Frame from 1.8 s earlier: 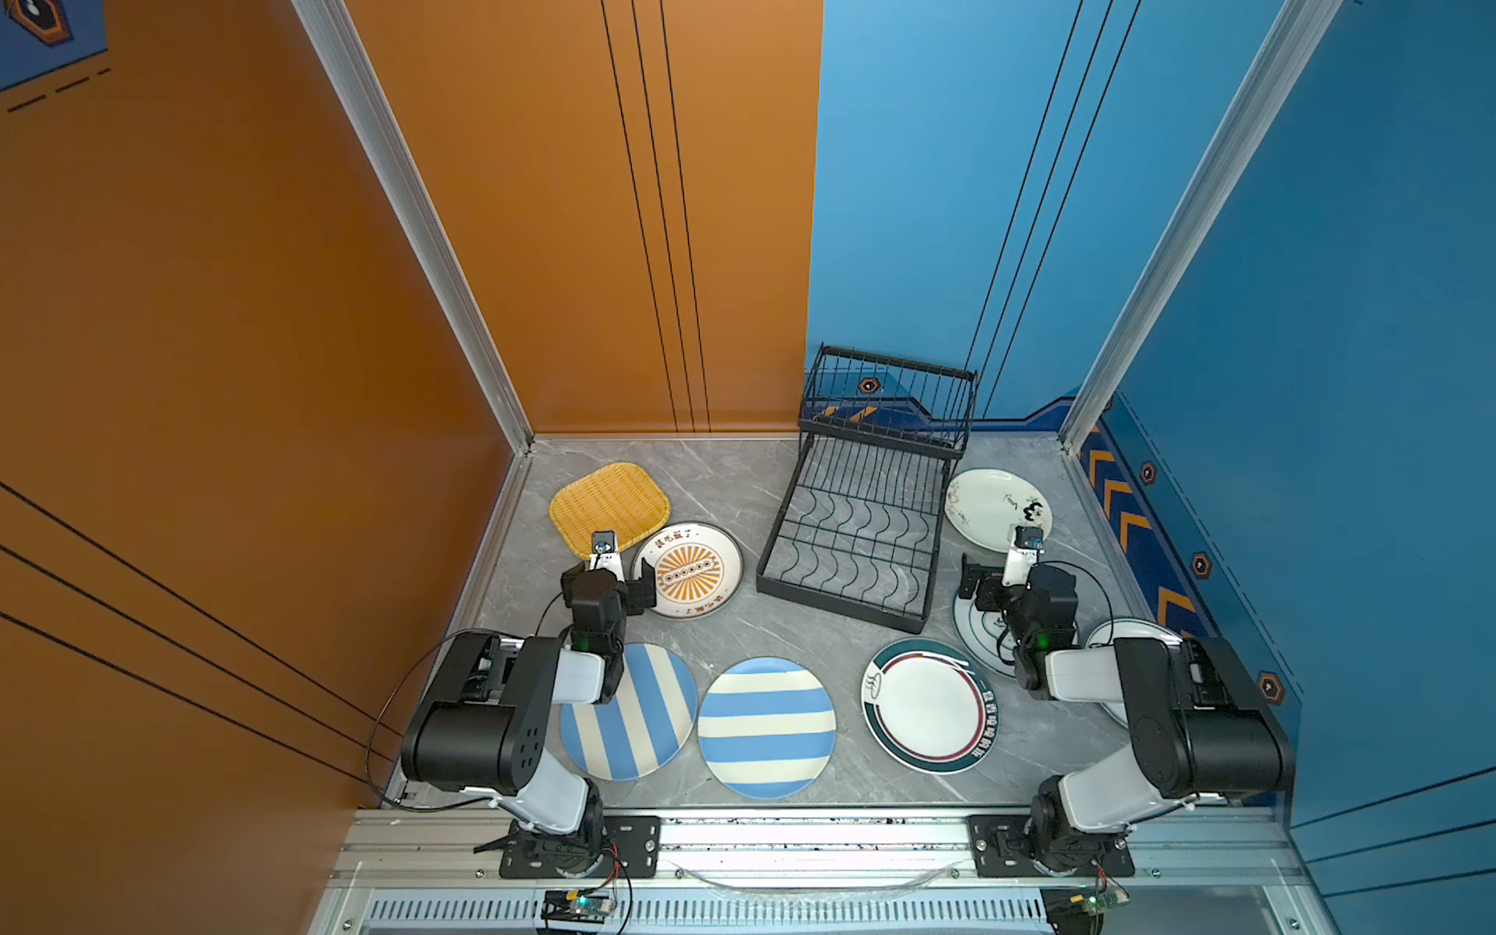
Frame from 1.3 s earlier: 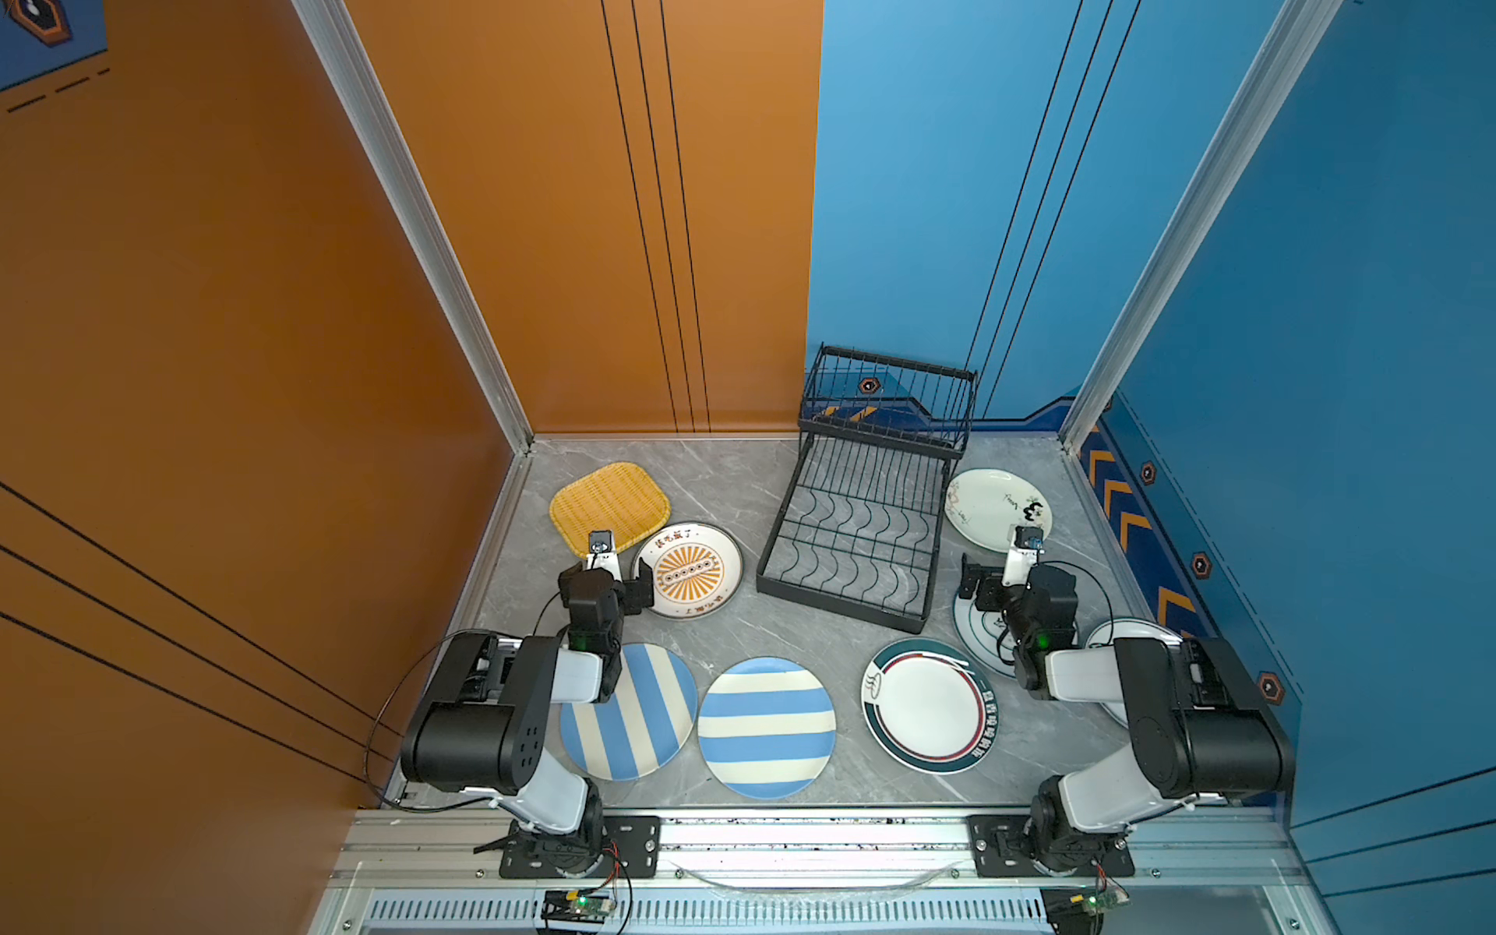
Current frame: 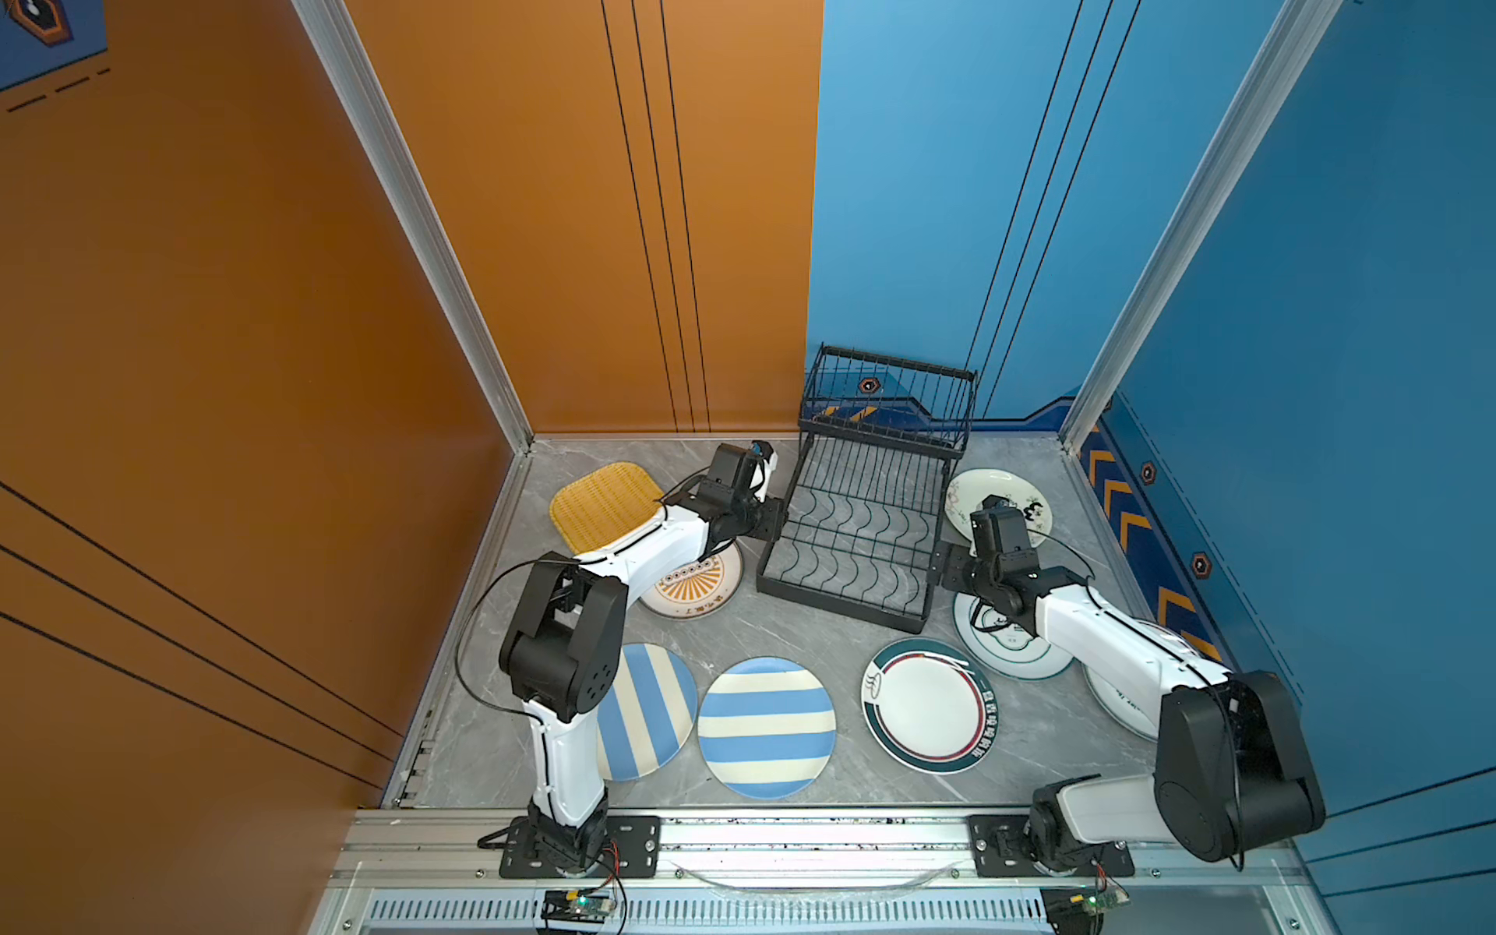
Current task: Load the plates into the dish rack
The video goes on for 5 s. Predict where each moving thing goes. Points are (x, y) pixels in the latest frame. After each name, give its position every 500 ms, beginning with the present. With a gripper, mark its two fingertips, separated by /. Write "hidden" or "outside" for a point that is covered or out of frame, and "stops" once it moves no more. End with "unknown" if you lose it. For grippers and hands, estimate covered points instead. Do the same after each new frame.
robot's left gripper: (762, 512)/(789, 518) (774, 537)/(789, 541) (776, 544)/(779, 545) (773, 546)/(776, 547) (765, 553)/(768, 553) (758, 555)/(762, 555) (763, 567)/(766, 567) (763, 583)/(772, 584) (765, 595)/(800, 602) (716, 653)/(762, 653) (696, 714)/(746, 702)
robot's right gripper: (933, 559)/(987, 573) (927, 568)/(968, 579) (919, 574)/(943, 580) (927, 583)/(932, 584) (920, 575)/(922, 575) (911, 561)/(914, 561) (916, 564)/(918, 564) (919, 571)/(921, 571) (906, 564)/(934, 565) (871, 583)/(912, 580) (820, 643)/(863, 631)

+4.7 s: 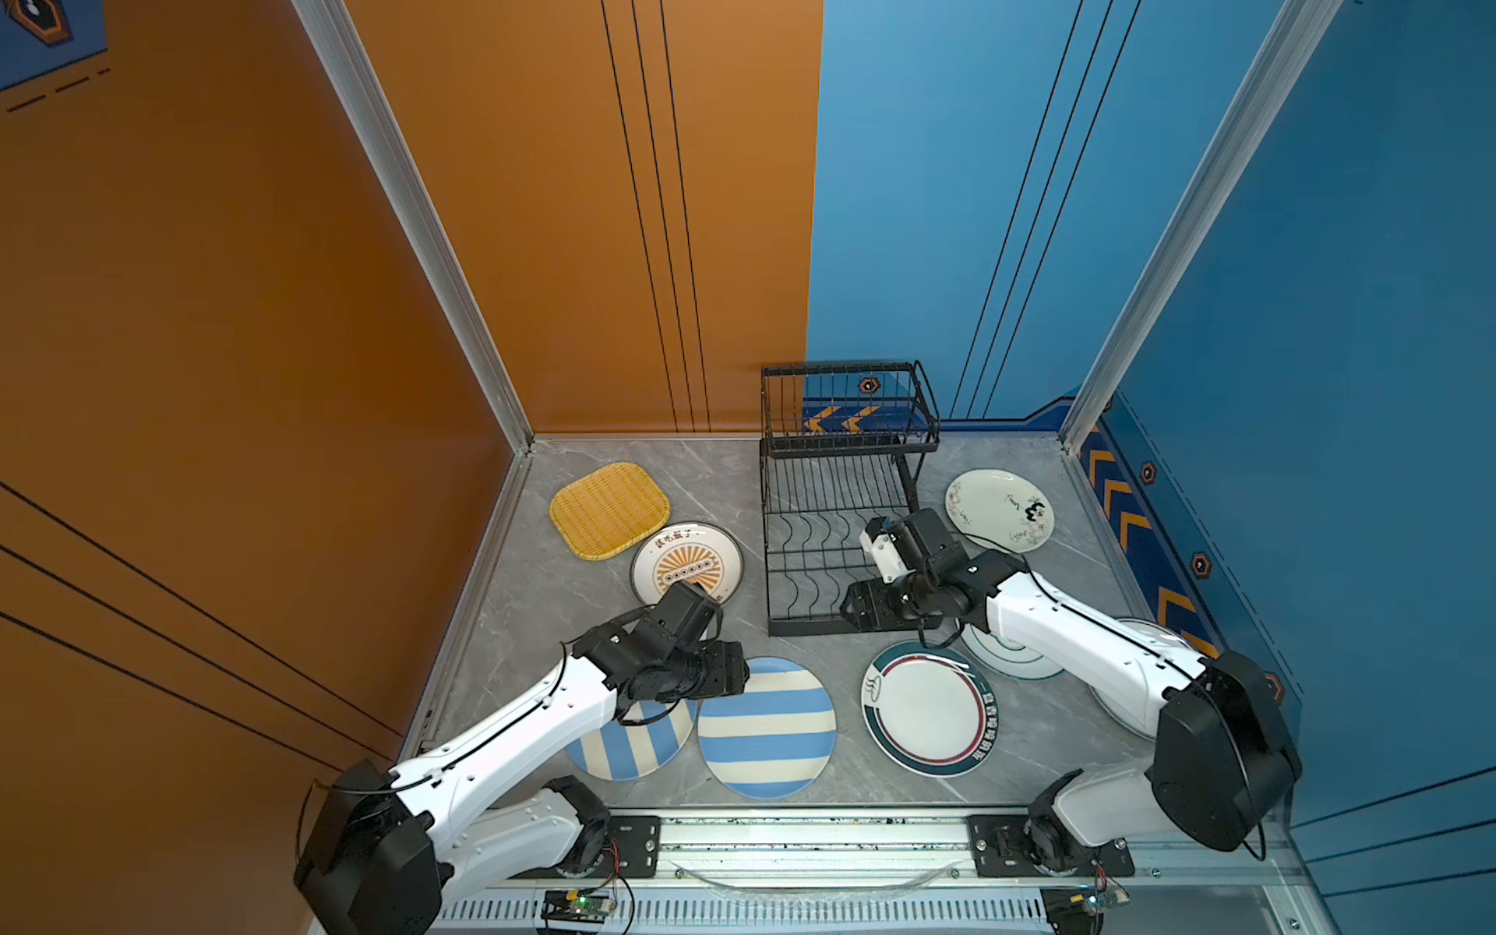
robot's left gripper: (700, 682)/(748, 676) (692, 734)/(745, 716) (690, 755)/(744, 728) (706, 750)/(758, 722) (717, 749)/(767, 723) (720, 750)/(766, 729) (718, 751)/(763, 733) (717, 752)/(757, 736) (713, 753)/(753, 736) (706, 745)/(751, 723) (716, 740)/(759, 719)
robot's right gripper: (842, 613)/(883, 605) (811, 649)/(854, 636) (800, 668)/(843, 651) (797, 682)/(841, 666) (796, 696)/(837, 680) (796, 704)/(832, 687) (801, 704)/(834, 690) (801, 704)/(832, 690) (800, 702)/(832, 688) (802, 694)/(838, 680) (791, 697)/(824, 683)

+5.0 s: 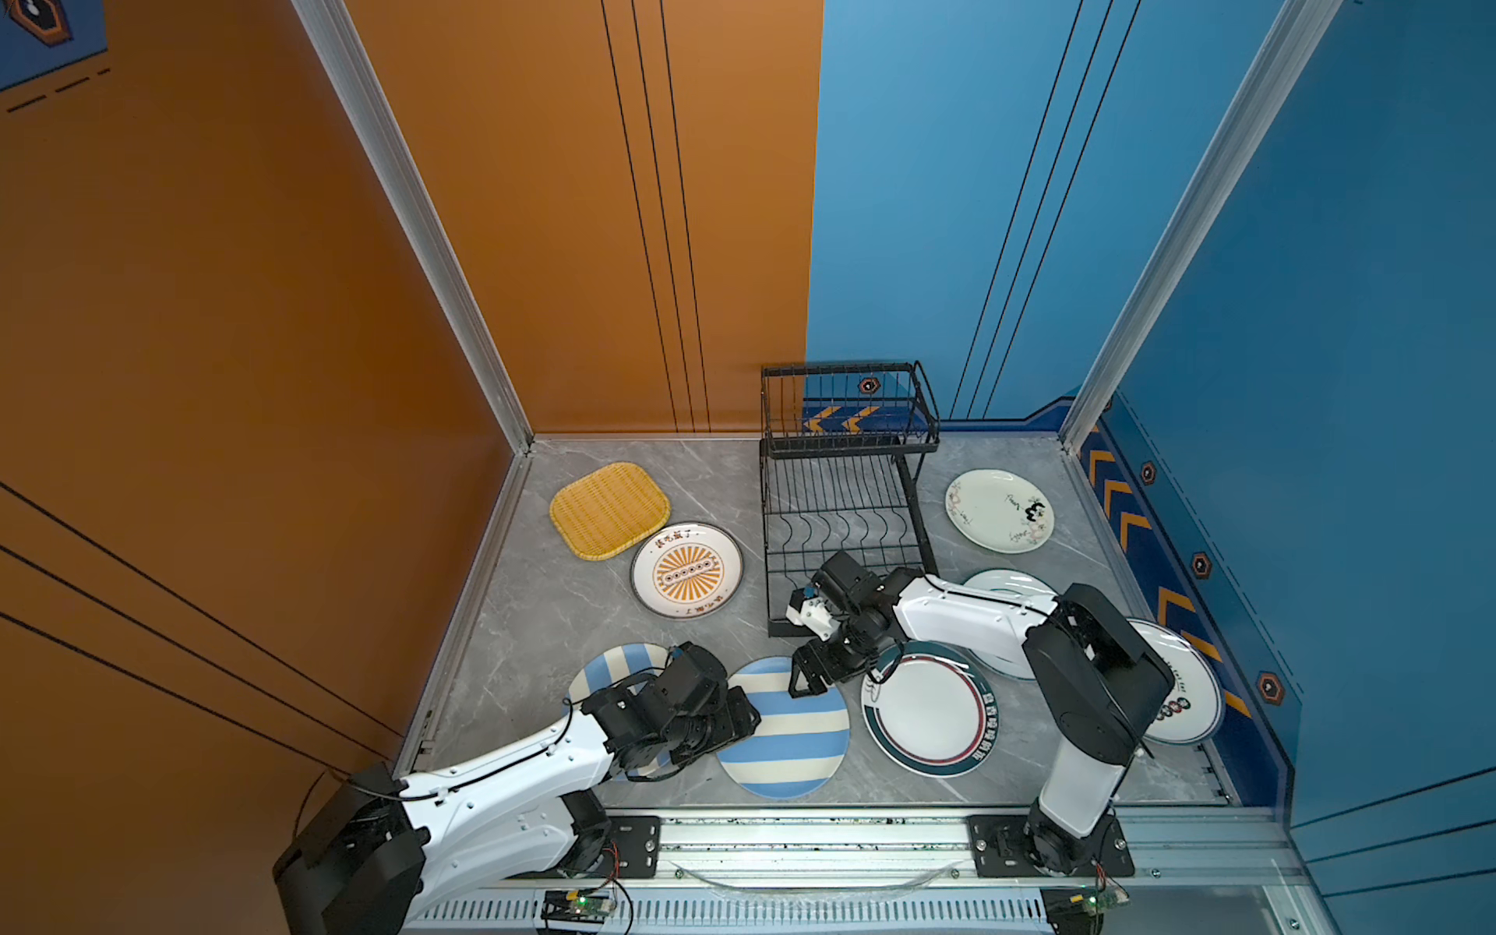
blue and white striped plate: (781, 727) (781, 727) (781, 731) (784, 739) (790, 748) (788, 746) (819, 691) (873, 565) (936, 419) (950, 361) (939, 364)
robot's left gripper: (716, 740)/(759, 719) (717, 740)/(754, 723) (715, 741)/(750, 726) (716, 739)/(749, 726) (722, 737)/(754, 724) (721, 736)/(754, 724) (708, 718)/(752, 700) (713, 686)/(760, 669) (713, 678)/(762, 661) (721, 667)/(771, 650) (721, 666)/(770, 648)
robot's right gripper: (791, 697)/(824, 683) (797, 695)/(824, 685) (802, 695)/(824, 687) (807, 710)/(830, 704) (806, 721)/(825, 717) (806, 709)/(809, 709) (842, 670)/(845, 670) (903, 534)/(906, 535) (967, 388)/(970, 389) (977, 341)/(982, 341) (958, 353)/(962, 353)

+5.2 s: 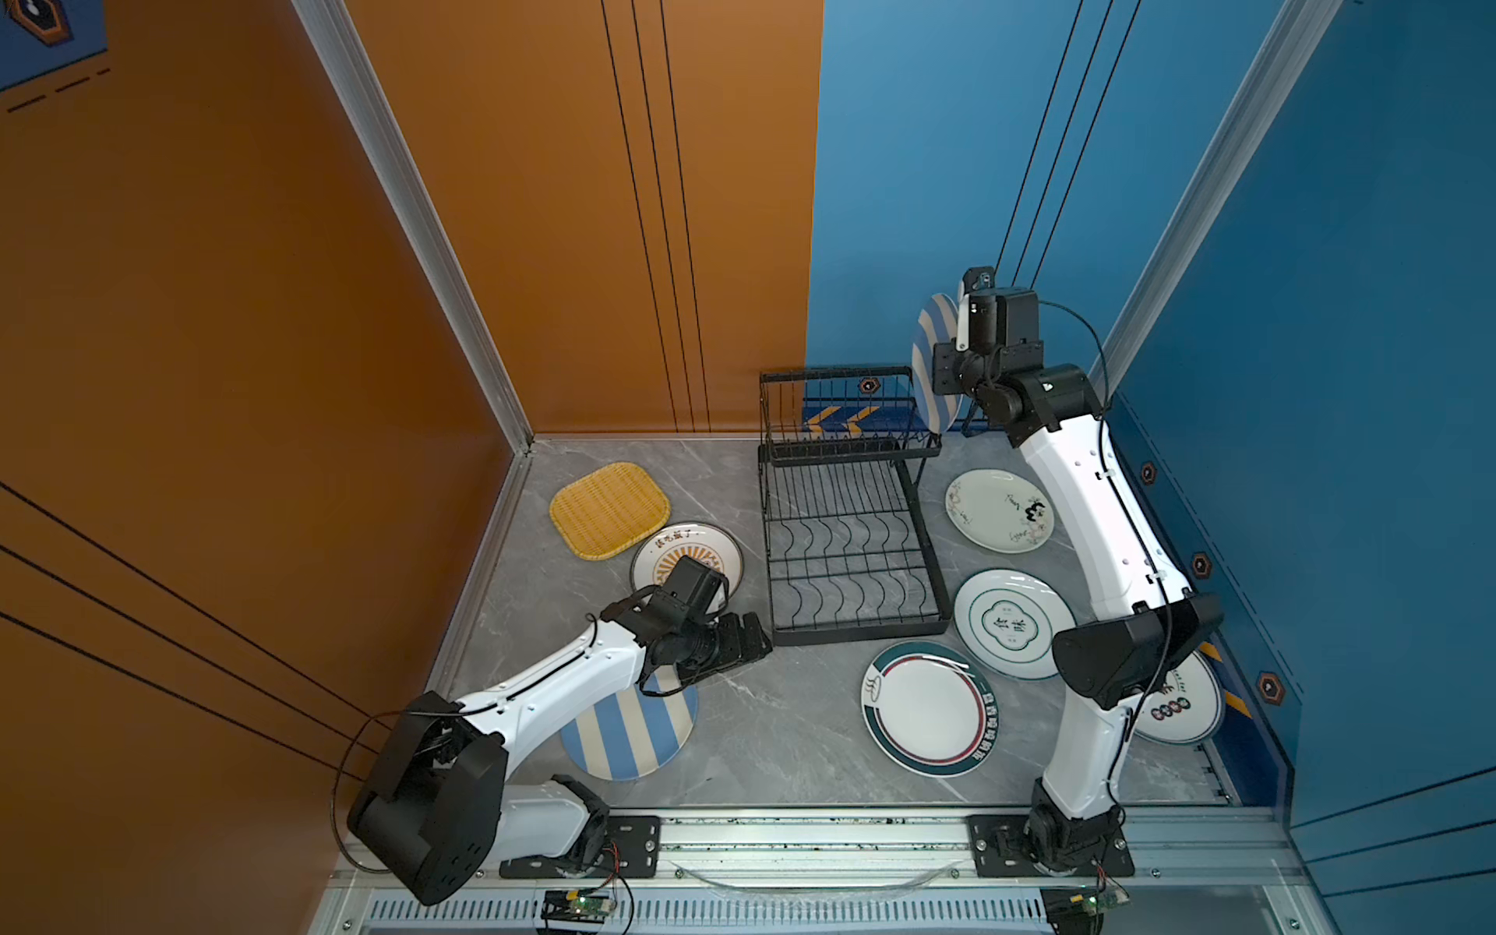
white plate with green and red rim: (928, 706) (928, 706) (928, 706) (928, 706) (928, 706) (928, 706) (919, 708) (896, 713) (876, 717) (860, 719) (850, 715)
robot's left gripper: (720, 665)/(770, 647) (720, 664)/(770, 646) (720, 664)/(770, 645) (721, 664)/(772, 647) (724, 667)/(775, 652) (729, 673)/(781, 662) (735, 678)/(787, 668) (736, 688)/(788, 679) stops
robot's right gripper: (956, 352)/(961, 351) (943, 368)/(947, 367) (931, 374)/(956, 371) (943, 384)/(992, 383) (978, 515)/(1042, 529) (962, 659)/(1020, 689) (940, 661)/(993, 692) (892, 665)/(939, 684) (904, 667)/(936, 685) (899, 711)/(925, 724) (899, 713)/(907, 716)

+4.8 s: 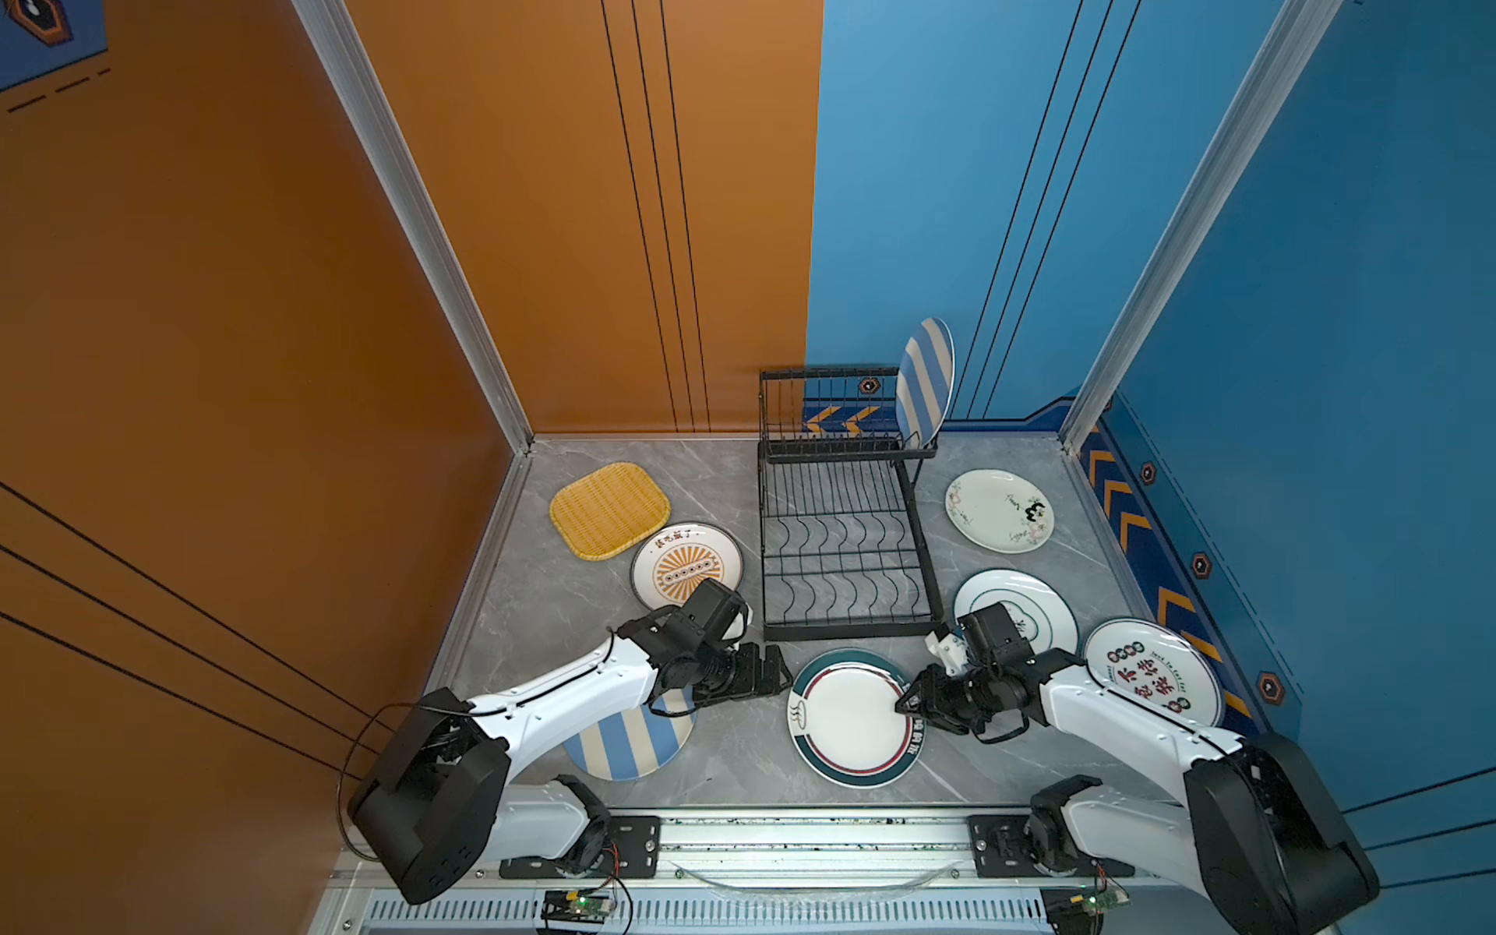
white plate with green and red rim: (856, 718) (844, 713) (843, 703) (842, 661) (831, 614) (823, 590) (827, 579) (825, 571) (835, 544) (871, 478) (897, 424)
robot's left gripper: (739, 692)/(792, 684) (739, 694)/(791, 686) (740, 687)/(791, 676) (752, 649)/(790, 633) (775, 602)/(792, 592) (785, 587)/(787, 586) (792, 575)/(794, 574) (789, 568)/(791, 566) (775, 578)/(796, 561) (741, 570)/(777, 552) (729, 565)/(770, 549)
robot's right gripper: (897, 710)/(913, 718) (895, 716)/(899, 718) (899, 710)/(902, 711) (901, 663)/(903, 664) (887, 621)/(889, 623) (875, 597)/(881, 602) (848, 568)/(857, 578) (849, 562)/(852, 565) (858, 549)/(860, 551) (912, 493)/(919, 494) (924, 404)/(932, 404)

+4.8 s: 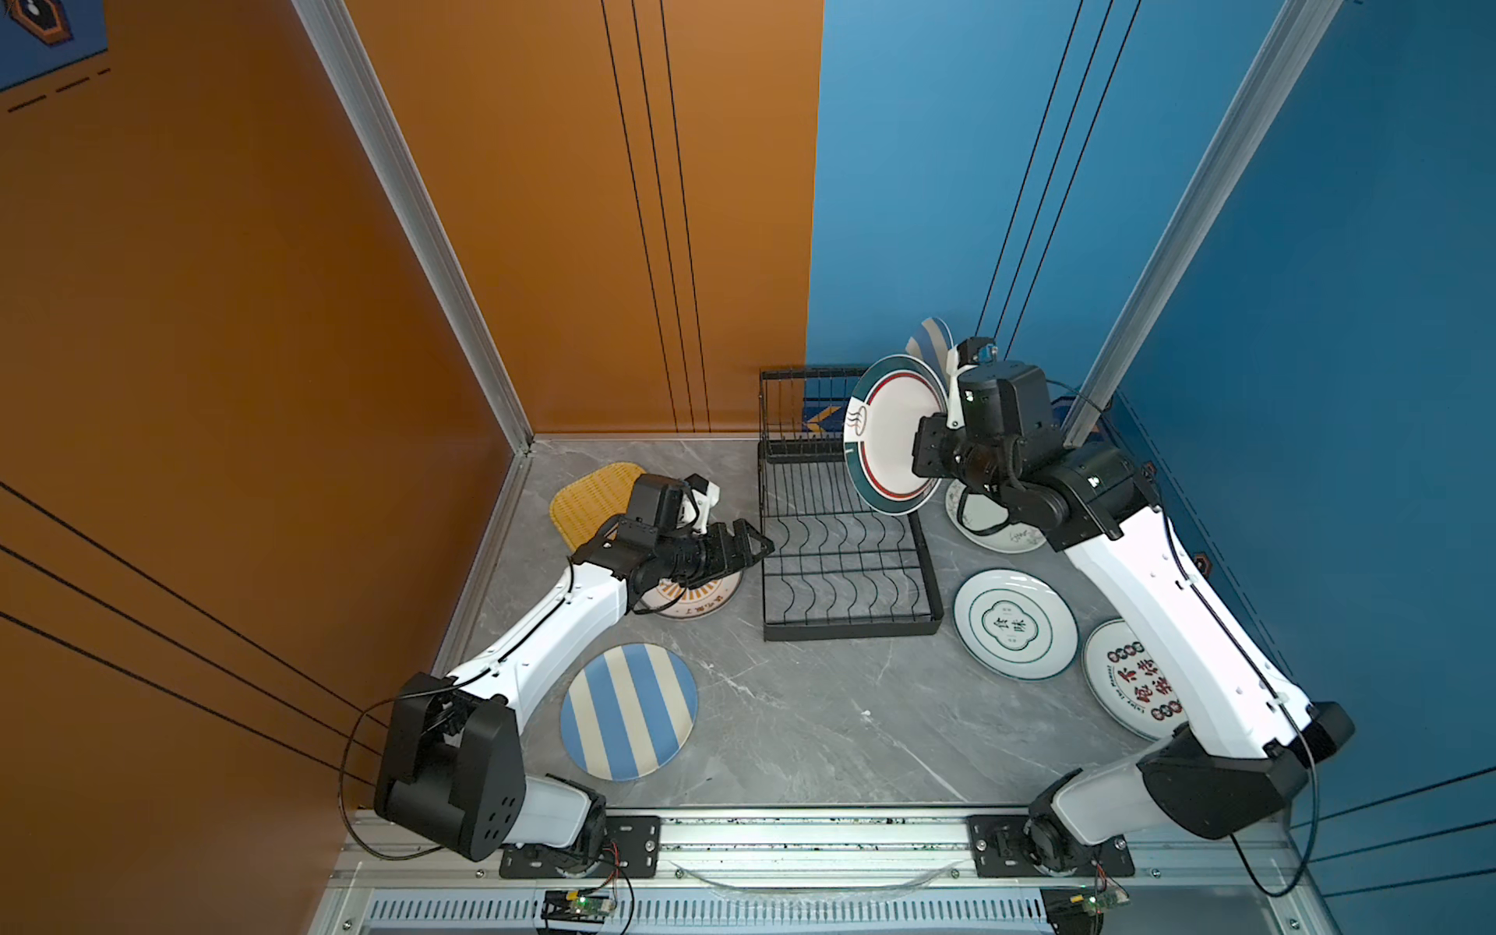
white plate with green and red rim: (895, 435) (900, 401) (905, 367) (905, 373) stops
robot's left gripper: (732, 563)/(772, 547) (729, 568)/(771, 552) (730, 572)/(774, 556) (732, 574)/(777, 558) (731, 574)/(777, 557) (729, 584)/(776, 567) (700, 588)/(751, 569) (621, 614)/(677, 587) (554, 676)/(605, 633) (551, 693)/(599, 649) (569, 693)/(616, 651)
robot's right gripper: (923, 428)/(931, 428) (924, 367)/(932, 367) (926, 356)/(933, 355) (924, 361)/(931, 360) (920, 367)/(927, 367) (919, 368)/(938, 367) (912, 363)/(963, 362) (908, 427)/(975, 428) (924, 492)/(988, 500) stops

